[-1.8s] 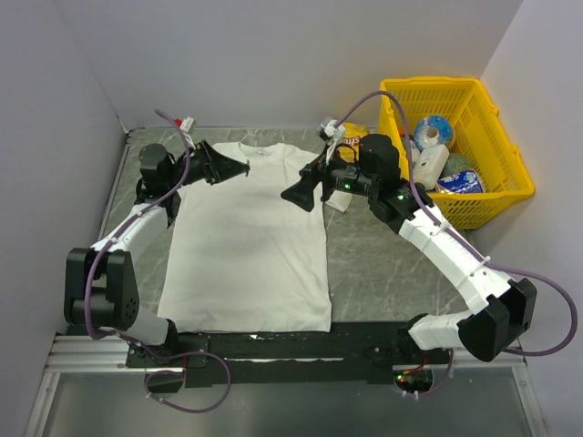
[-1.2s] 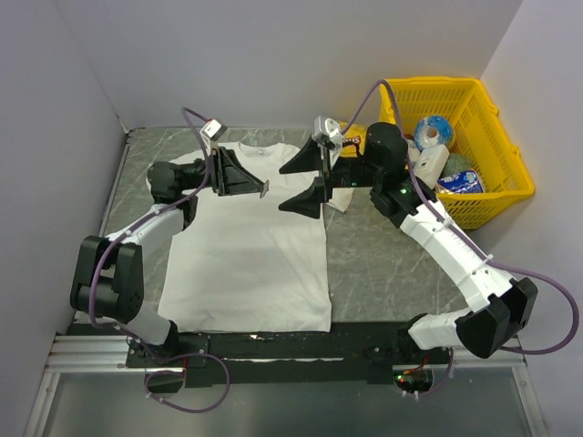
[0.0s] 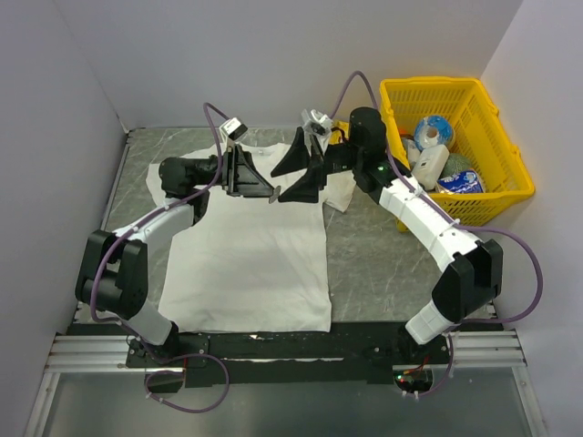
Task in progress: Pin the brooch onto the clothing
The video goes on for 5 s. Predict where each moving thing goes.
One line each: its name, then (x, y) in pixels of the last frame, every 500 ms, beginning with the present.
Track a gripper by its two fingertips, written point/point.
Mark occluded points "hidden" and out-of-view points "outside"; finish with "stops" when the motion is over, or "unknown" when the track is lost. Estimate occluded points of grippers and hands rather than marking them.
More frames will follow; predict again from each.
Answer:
small round brooch: (275, 194) (274, 192) (272, 193) (275, 182) (283, 184) stops
robot's left gripper: (277, 194)/(273, 192) (278, 192)/(274, 189) (279, 191)/(273, 189) (263, 147)/(274, 158) (253, 183)/(267, 188) (263, 180)/(271, 185) (276, 186)/(278, 189) (278, 184)/(279, 185) (279, 184)/(279, 184) (274, 182)/(274, 182) (274, 184)/(274, 184)
robot's right gripper: (277, 198)/(271, 174) (277, 193)/(272, 182) (274, 187)/(274, 187) (277, 178)/(277, 178) (287, 181)/(287, 181) (287, 178)/(287, 178) (286, 178)/(286, 178) (286, 178)/(286, 178) (287, 181)/(287, 181) (289, 188)/(291, 181) (283, 193)/(283, 189)

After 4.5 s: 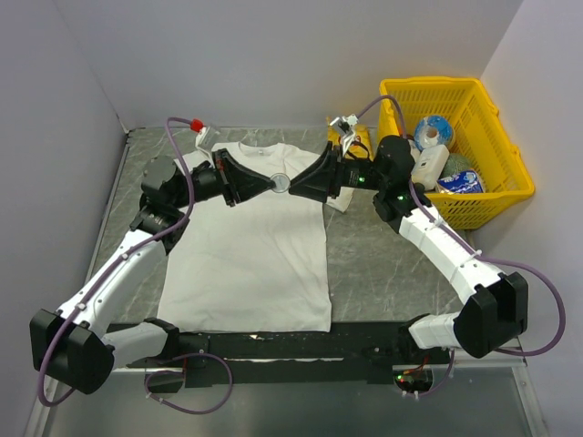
small round brooch: (280, 183) (280, 185) (281, 188) (280, 188) (280, 186) (280, 183) (278, 185) (279, 181) (281, 170) hidden hidden
robot's left gripper: (274, 182)/(274, 182) (274, 184)/(274, 184) (276, 188)/(276, 188) (275, 189)/(275, 189) (276, 185)/(276, 185) (276, 183)/(276, 183) (275, 186)/(275, 186) (276, 183)/(276, 183) (276, 172)/(276, 172) (274, 166)/(274, 166) (255, 155)/(255, 155)
robot's right gripper: (289, 189)/(290, 181) (282, 193)/(283, 189) (281, 191)/(281, 188) (280, 190)/(280, 189) (280, 184)/(280, 184) (279, 182)/(279, 181) (278, 186)/(279, 185) (279, 182)/(280, 181) (281, 208)/(297, 190) (288, 204)/(307, 179) (287, 201)/(307, 178)

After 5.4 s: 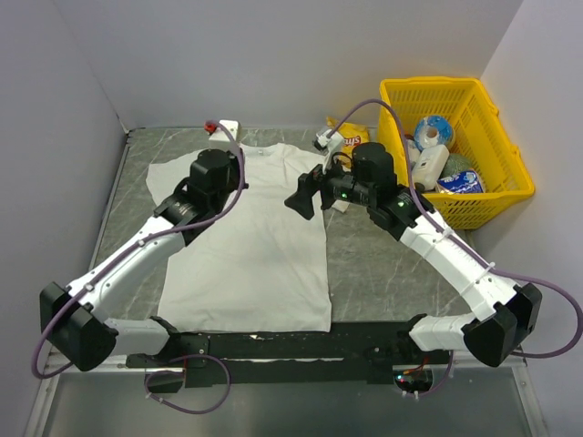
small round brooch: hidden hidden hidden hidden hidden hidden hidden (209, 174) (209, 176) (218, 180) (227, 178)
robot's left gripper: (241, 162)/(241, 162) (239, 175)/(239, 175) (231, 169)/(231, 169) (212, 168)/(212, 168) (199, 176)/(199, 176) (200, 183)/(200, 183) (204, 177)/(204, 177) (208, 173)/(208, 173) (210, 177)/(210, 177) (220, 181)/(220, 181) (230, 176)/(230, 176)
robot's right gripper: (286, 200)/(307, 180) (291, 196)/(313, 184) (290, 198)/(310, 186) (286, 200)/(305, 189) (283, 197)/(302, 186) (285, 196)/(304, 186) (308, 190)/(329, 185) stops

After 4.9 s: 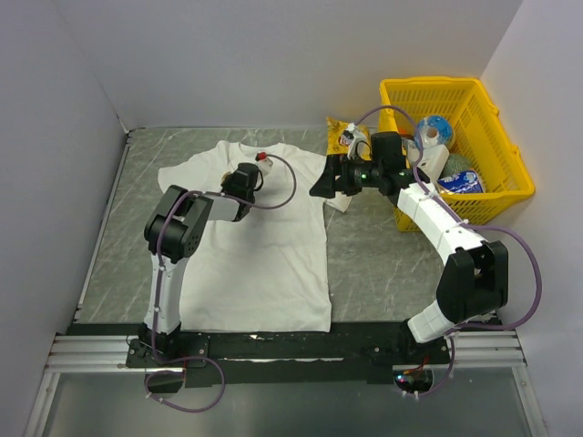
small round brooch: (227, 178) hidden hidden hidden hidden hidden hidden hidden (231, 164) (234, 164) (238, 165)
robot's left gripper: (229, 178)/(229, 178) (233, 173)/(233, 173) (232, 169)/(232, 169) (227, 163)/(227, 163) (227, 174)/(227, 174) (223, 175)/(223, 175) (225, 177)/(225, 177) (233, 172)/(233, 172) (228, 164)/(228, 164) (235, 164)/(235, 164) (238, 163)/(238, 163)
robot's right gripper: (311, 191)/(330, 188) (310, 192)/(329, 188) (299, 196)/(317, 192) (275, 203)/(294, 198) (276, 202)/(295, 197) (276, 202)/(296, 198) (277, 203)/(296, 198) (279, 203)/(299, 199) (276, 202)/(295, 198) (253, 188)/(271, 186) (242, 171)/(257, 171)

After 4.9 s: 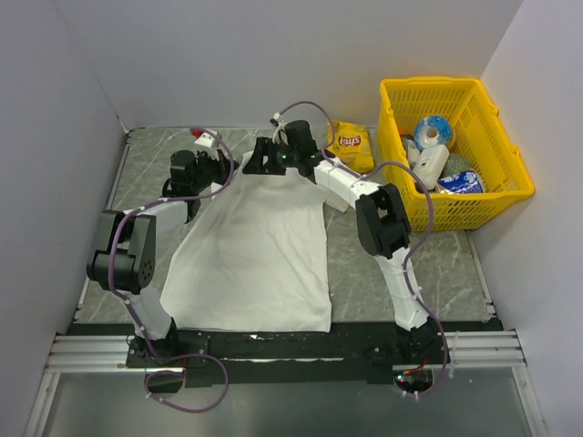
robot's right gripper: (243, 172)/(258, 173) (244, 173)/(244, 173) (243, 173)/(243, 173) (243, 173)/(243, 173) (262, 188)/(275, 189) (251, 154)/(262, 157) (248, 162)/(257, 166) (246, 161)/(256, 165) (245, 161)/(253, 165) (245, 162)/(249, 164) (247, 163)/(247, 163)

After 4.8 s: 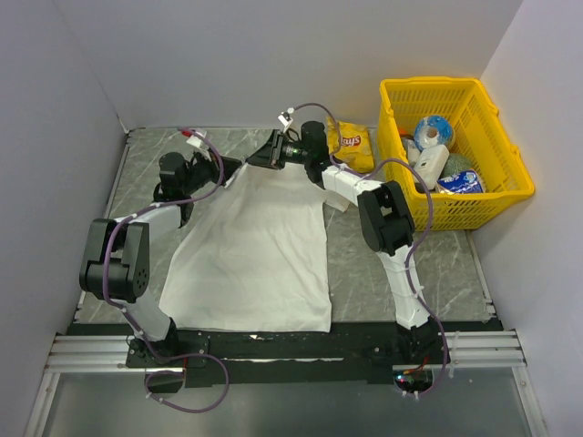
small round brooch: (244, 163) (245, 163) (247, 167) (250, 170) (252, 173) hidden hidden (254, 179) (256, 177) (256, 174) (255, 171)
robot's left gripper: (241, 162)/(241, 162) (242, 161)/(242, 161) (246, 168)/(246, 168) (249, 170)/(249, 170) (254, 174)/(254, 174) (257, 176)/(257, 176) (258, 175)/(258, 175) (255, 184)/(255, 184) (254, 178)/(254, 178) (253, 175)/(253, 175) (252, 173)/(252, 173)
robot's right gripper: (246, 162)/(247, 163) (247, 164)/(247, 165) (249, 171)/(250, 172) (251, 171)/(252, 172) (253, 174)/(254, 174) (254, 175)/(254, 175) (255, 177)/(262, 184) (256, 153)/(268, 159) (267, 165)/(278, 169) (270, 166)/(278, 169) (270, 179)/(281, 176)

